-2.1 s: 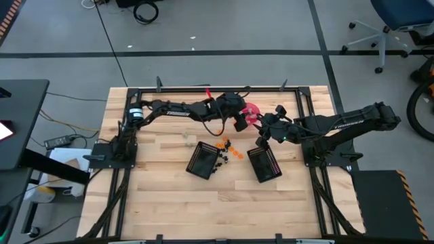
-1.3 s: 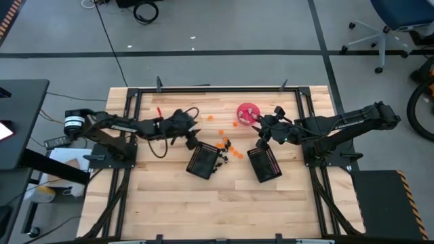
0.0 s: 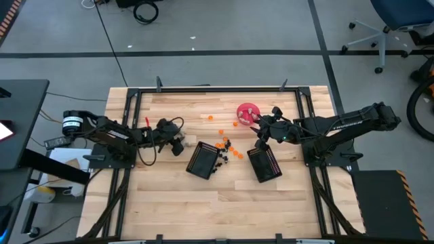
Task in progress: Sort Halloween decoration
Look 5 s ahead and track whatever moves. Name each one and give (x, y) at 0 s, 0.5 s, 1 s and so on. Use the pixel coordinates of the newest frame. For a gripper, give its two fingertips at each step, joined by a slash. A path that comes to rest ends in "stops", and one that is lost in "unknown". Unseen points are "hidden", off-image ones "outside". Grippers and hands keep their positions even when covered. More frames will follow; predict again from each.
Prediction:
robot's left gripper: (181, 131)/(185, 137) (182, 131)/(184, 136) (184, 133)/(185, 135) (199, 120)/(201, 125) (210, 121)/(212, 127) (211, 121)/(213, 127) (211, 126)/(213, 131) (212, 127)/(212, 130) (213, 128)/(213, 130) (219, 124)/(220, 125) (238, 111)/(239, 113)

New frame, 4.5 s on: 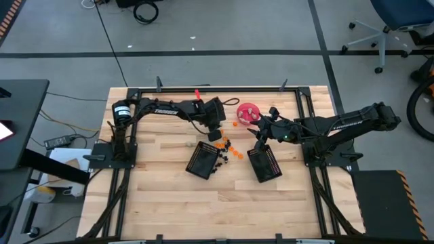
robot's left gripper: (219, 124)/(220, 125) (238, 111)/(239, 113) (247, 110)/(248, 112) (246, 111)/(248, 116) (222, 117)/(223, 122) (193, 134)/(194, 138) (187, 139)/(188, 144) (187, 140)/(188, 145) (185, 142)/(186, 146) (185, 141)/(186, 149) (187, 138)/(188, 146)
robot's right gripper: (248, 129)/(250, 123) (247, 128)/(250, 123) (248, 128)/(251, 122) (249, 128)/(252, 122) (249, 130)/(251, 124) (248, 130)/(250, 124) (247, 130)/(250, 124) (247, 130)/(249, 125) (245, 132)/(247, 126) (243, 135)/(245, 129) (241, 136)/(243, 129)

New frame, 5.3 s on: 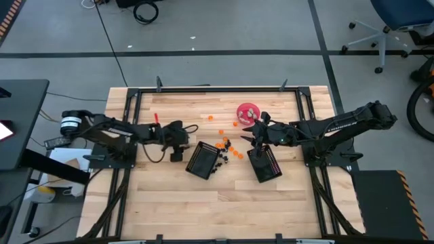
small gray skull: (190, 144) (190, 144) hidden hidden hidden hidden (246, 113) (245, 116) (245, 116) hidden hidden
robot's left gripper: (189, 139)/(189, 147) (191, 143)/(191, 147) (191, 143)/(191, 145) (195, 129)/(195, 131) (216, 114)/(216, 116) (240, 109)/(240, 111) (246, 107)/(248, 111) (237, 110)/(239, 116) (211, 116)/(213, 122) (199, 117)/(202, 123) (192, 123)/(194, 128)
robot's right gripper: (241, 136)/(243, 130) (241, 136)/(243, 130) (241, 136)/(243, 130) (241, 136)/(243, 130) (239, 135)/(241, 129) (239, 133)/(241, 126) (239, 133)/(241, 127) (244, 140)/(245, 133) (234, 141)/(235, 135) (222, 134)/(224, 128) (219, 134)/(221, 127)

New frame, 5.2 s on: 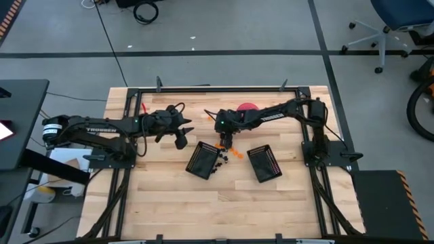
robot's right gripper: (221, 135)/(222, 128) (220, 134)/(221, 130) (220, 133)/(221, 130) (212, 148)/(212, 144) (205, 162)/(205, 157) (215, 155)/(215, 147) (236, 154)/(237, 147) (236, 157)/(237, 150) (235, 156)/(236, 152) (238, 154)/(238, 149) (218, 155)/(219, 151)

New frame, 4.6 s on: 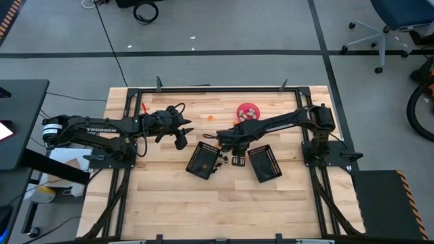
robot's right gripper: (236, 154)/(237, 149) (214, 156)/(214, 152) (212, 157)/(212, 150) (218, 141)/(220, 133) (222, 141)/(224, 133) (224, 140)/(226, 134) (225, 138)/(226, 135) (224, 139)/(225, 135) (210, 149)/(210, 144) (208, 157)/(209, 150) (227, 153)/(227, 146)

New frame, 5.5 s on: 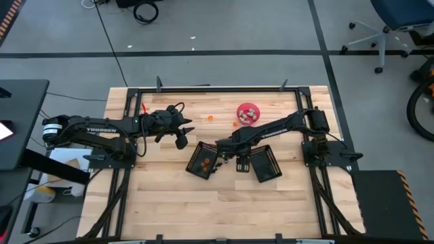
robot's right gripper: (243, 161)/(243, 153) (245, 162)/(244, 154) (245, 158)/(245, 155) (246, 158)/(246, 154) (247, 161)/(246, 152) (250, 160)/(249, 153) (248, 157)/(248, 153) (243, 155)/(242, 151) (208, 160)/(208, 156) (207, 158)/(206, 151) (221, 151)/(222, 143)

